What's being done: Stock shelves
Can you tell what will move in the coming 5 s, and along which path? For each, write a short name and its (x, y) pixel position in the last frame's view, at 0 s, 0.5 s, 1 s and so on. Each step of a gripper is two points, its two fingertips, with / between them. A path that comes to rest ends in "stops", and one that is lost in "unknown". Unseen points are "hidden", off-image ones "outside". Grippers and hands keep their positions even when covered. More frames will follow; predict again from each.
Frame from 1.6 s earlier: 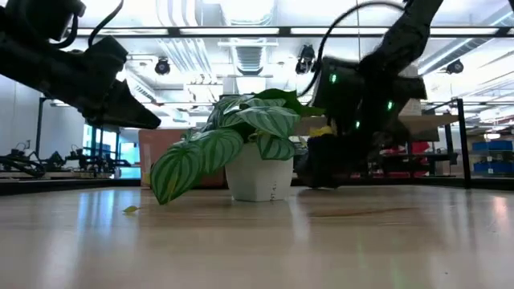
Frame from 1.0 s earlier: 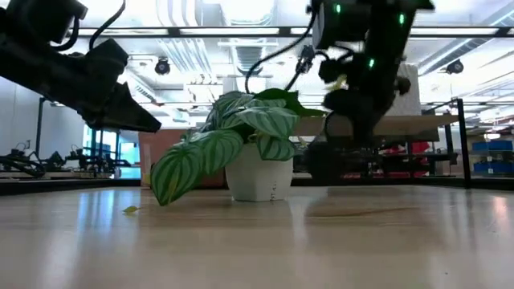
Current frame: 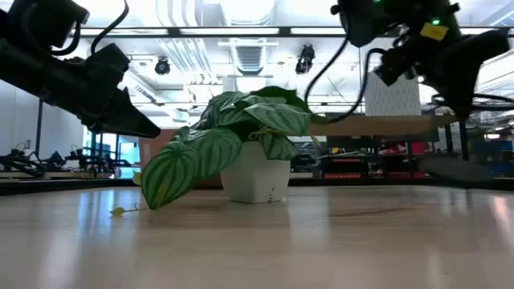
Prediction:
black mesh cup: (465, 141) (496, 146) (512, 154) (512, 160) stops
left gripper: (161, 131)/(156, 136) (161, 131)/(156, 136) (161, 131)/(156, 136) (162, 130)/(156, 136) (162, 130)/(157, 136) (162, 130)/(157, 136) (162, 130)/(157, 136) (162, 129)/(157, 136) (159, 132)/(155, 140) (153, 144)/(149, 155) (152, 142)/(149, 157)
right gripper: (462, 122)/(467, 120) (494, 124)/(497, 122) (512, 130)/(512, 128) (512, 138)/(512, 135) (512, 139)/(512, 135) (512, 129)/(512, 125) (475, 98)/(476, 95) (425, 63)/(429, 62) (390, 39)/(394, 39) (379, 34)/(383, 34) (383, 40)/(387, 39)

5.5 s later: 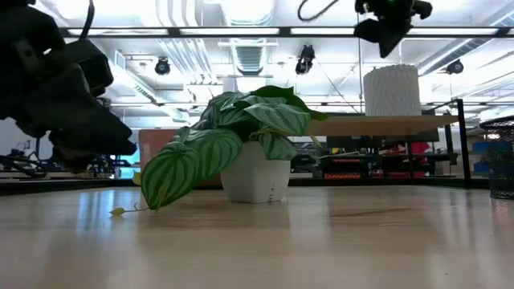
white textured pot: (392, 92) (392, 92) (392, 92) (398, 90) (398, 90) (398, 89) (396, 84) (391, 78) (386, 71) (372, 56) (371, 43)
left gripper: (131, 132)/(136, 150) (133, 104)/(143, 115) (153, 101)/(150, 108) (153, 103)/(150, 109) stops
right gripper: (381, 57)/(385, 57) (376, 67)/(388, 65) (376, 83)/(391, 81) (383, 83)/(388, 81) (380, 77)/(391, 75) (384, 79)/(392, 78) (385, 76)/(390, 75) (384, 69)/(389, 67) (383, 61)/(388, 59) (373, 39)/(377, 39) (377, 22)/(382, 22)

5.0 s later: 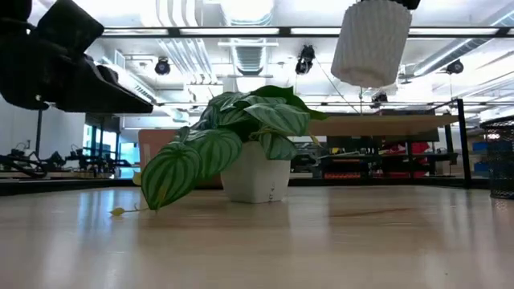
white textured pot: (371, 43) (391, 61) (388, 94) (407, 120) (439, 144) (457, 148) (467, 150) (471, 150) (471, 150) (474, 150) (478, 150)
left gripper: (153, 106)/(151, 112) (165, 114)/(161, 120) (166, 118)/(163, 124) (162, 127)/(159, 132) stops
right gripper: (377, 22)/(382, 22) (396, 37)/(402, 37) (386, 75)/(392, 74) (405, 102)/(410, 101) (433, 127)/(439, 126) (449, 130)/(455, 129) (459, 132)/(464, 131) (463, 132)/(468, 132) (463, 132)/(468, 132) (462, 132)/(470, 131) (461, 131)/(473, 130)

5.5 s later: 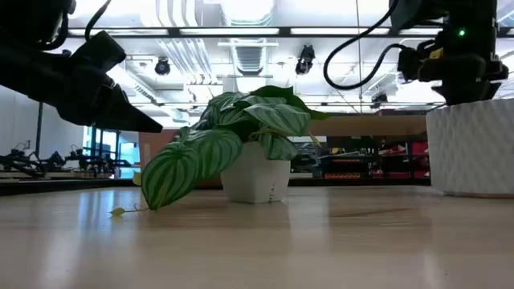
pink spiral notebook: (183, 158) (183, 158) (183, 158) (183, 158) (183, 158) (183, 158) (183, 158) (183, 158) (183, 158) (180, 143) (175, 122)
left gripper: (162, 127)/(159, 132) (162, 127)/(159, 132) (162, 127)/(159, 132) (170, 122)/(167, 127) (182, 125)/(178, 130) (180, 118)/(181, 117) (175, 121)/(178, 117) (173, 136)/(178, 130) (173, 142)/(178, 137) (171, 127)/(176, 122) (169, 105)/(172, 101)
right gripper: (459, 130)/(475, 128) (437, 103)/(448, 102) (367, 57)/(373, 57) (335, 77)/(341, 76) (327, 108)/(333, 107) (328, 122)/(333, 121) (327, 123)/(332, 123) (325, 121)/(329, 122) (323, 120)/(328, 121) stops

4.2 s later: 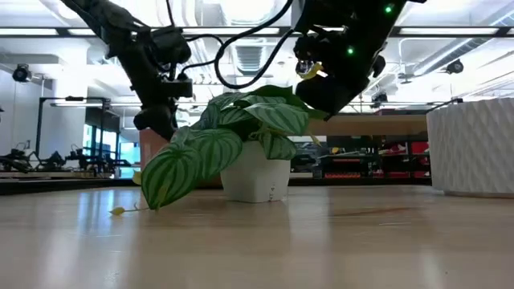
pink spiral notebook: (183, 158) (178, 137) (174, 115) (133, 124) (82, 140) (32, 157) (67, 161) (67, 167) (65, 174) (60, 189) (58, 194)
left gripper: (173, 142)/(178, 137) (171, 120)/(175, 116) (168, 98)/(171, 94) (132, 105)/(136, 100) (88, 119)/(94, 114) (43, 133)/(51, 127) (71, 149)/(77, 144) (70, 160)/(76, 155) (70, 160)/(77, 155) (67, 158)/(76, 151) (123, 130)/(134, 121)
right gripper: (323, 120)/(328, 120) (321, 119)/(326, 120) (319, 118)/(324, 119) (317, 118)/(322, 119) (315, 117)/(320, 118) (313, 117)/(318, 118) (310, 116)/(315, 117) (309, 115)/(313, 116) stops

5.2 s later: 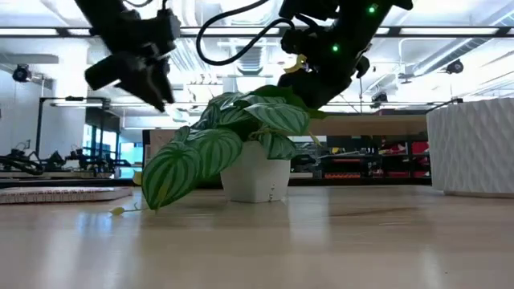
left gripper: (162, 112)/(173, 103) (173, 124)/(179, 118) (188, 123)/(192, 117) (186, 132)/(190, 125) (183, 140)/(189, 133) (186, 133)/(191, 129) (184, 134)/(189, 130) (184, 135)/(189, 131) (184, 135)/(189, 131) (184, 135)/(190, 130) (180, 136)/(186, 132)

